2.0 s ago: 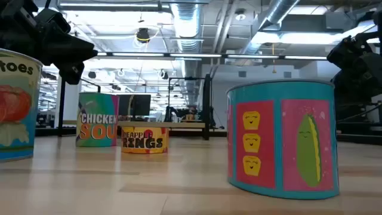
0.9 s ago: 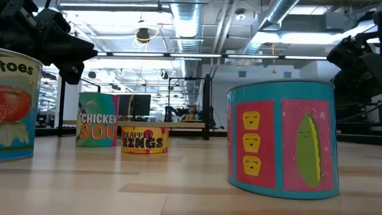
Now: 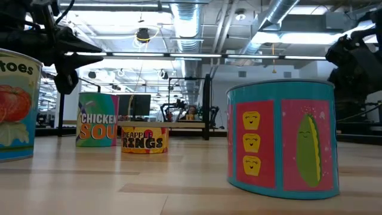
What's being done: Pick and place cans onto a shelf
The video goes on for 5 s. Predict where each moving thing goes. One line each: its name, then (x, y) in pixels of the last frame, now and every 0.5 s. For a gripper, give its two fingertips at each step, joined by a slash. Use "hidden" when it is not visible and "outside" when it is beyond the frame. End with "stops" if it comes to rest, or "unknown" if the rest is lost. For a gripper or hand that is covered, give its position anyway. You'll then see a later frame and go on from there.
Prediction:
robot's left gripper: (102, 59)/(102, 53) (106, 53)/(106, 47) (98, 60)/(97, 54) outside outside (149, 26)/(151, 24) (161, 58)/(163, 55) (162, 62)/(164, 59) stops
robot's right gripper: (297, 103)/(297, 104) (293, 93)/(294, 96) (290, 91)/(291, 94) outside (258, 8)/(259, 9) (282, 40)/(283, 41) (294, 63)/(295, 63) (303, 74)/(305, 74) (294, 82)/(302, 81) (288, 102)/(300, 98) (295, 117)/(304, 111)

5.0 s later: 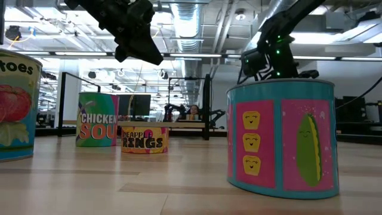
orange-labelled can: hidden hidden hidden (228, 52) (197, 45) (175, 69) (168, 85) (170, 97) (172, 103) (174, 104) (175, 105)
robot's left gripper: (160, 63)/(162, 61) (161, 63)/(162, 61) (159, 64)/(160, 61) (123, 59)/(123, 57) (94, 51)/(95, 49) (87, 53)/(87, 52) (90, 64)/(90, 63) (92, 68)/(92, 67) stops
robot's right gripper: (295, 117)/(304, 111) (297, 111)/(297, 110) (280, 84)/(280, 84) (226, 23)/(226, 23) (199, 26)/(199, 26) (171, 48)/(171, 48) (168, 76)/(168, 76) (167, 84)/(167, 84) (172, 88)/(172, 88) (174, 89)/(175, 89) (173, 85)/(173, 84)

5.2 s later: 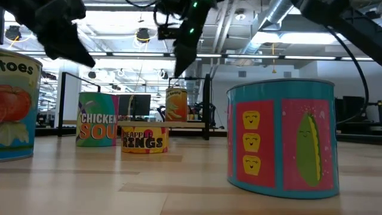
orange-labelled can: (176, 105) (176, 105) (176, 105) (176, 105) (156, 105) (129, 105) (129, 105) (124, 105) (117, 105) (110, 105) (108, 105)
robot's left gripper: (96, 64)/(97, 63) (157, 5)/(158, 2) (189, 40)/(190, 39) (194, 83)/(195, 84) (172, 92)/(173, 93) (141, 89)/(141, 90) (150, 68)/(151, 67) (144, 89)/(144, 90) (121, 88)/(121, 89) (133, 74)/(133, 74) (127, 95)/(128, 96)
robot's right gripper: (176, 77)/(177, 74) outside/(235, 3) outside outside outside outside outside outside stops

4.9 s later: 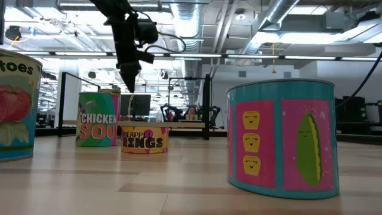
orange-labelled can: (110, 105) (102, 105) (100, 105) (97, 105) (96, 105) (98, 105) (102, 106) stops
robot's left gripper: (132, 93)/(132, 93) (116, 94)/(116, 95) (116, 84)/(116, 85) (90, 77)/(89, 77) (91, 93)/(90, 93) (93, 96)/(93, 96) (101, 96)/(101, 96) (110, 97)/(110, 97) (118, 83)/(117, 83) (99, 73)/(99, 72) (54, 75)/(50, 68)

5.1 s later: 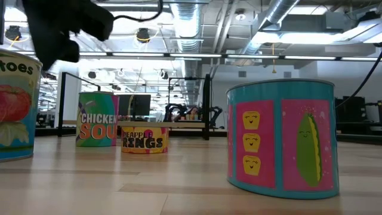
tomatoes can: (16, 105) (16, 105) (16, 105) (16, 105) (16, 105) (35, 92) (59, 76) (81, 76) (91, 84) (92, 92) (92, 98)
robot's left gripper: (42, 68)/(36, 55) (26, 60)/(19, 37) (9, 83)/outside (12, 86)/outside (5, 82)/outside (16, 67)/(16, 67) (46, 43)/(46, 43) (89, 55)/(89, 55) (94, 67)/(94, 67) (93, 76)/(93, 76) (94, 81)/(94, 81)

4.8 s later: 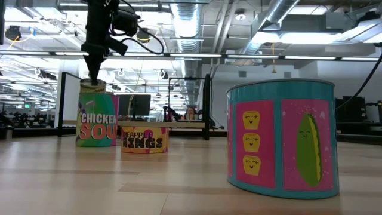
robot's left gripper: (95, 81)/(95, 81) (94, 81)/(94, 81) (94, 81)/(94, 81) (93, 84)/(93, 84) (94, 85)/(94, 85) (95, 85)/(95, 86) (109, 72)/(108, 72) (101, 89)/(101, 89) (98, 89)/(98, 89) (123, 61)/(123, 61) (77, 52)/(77, 52)

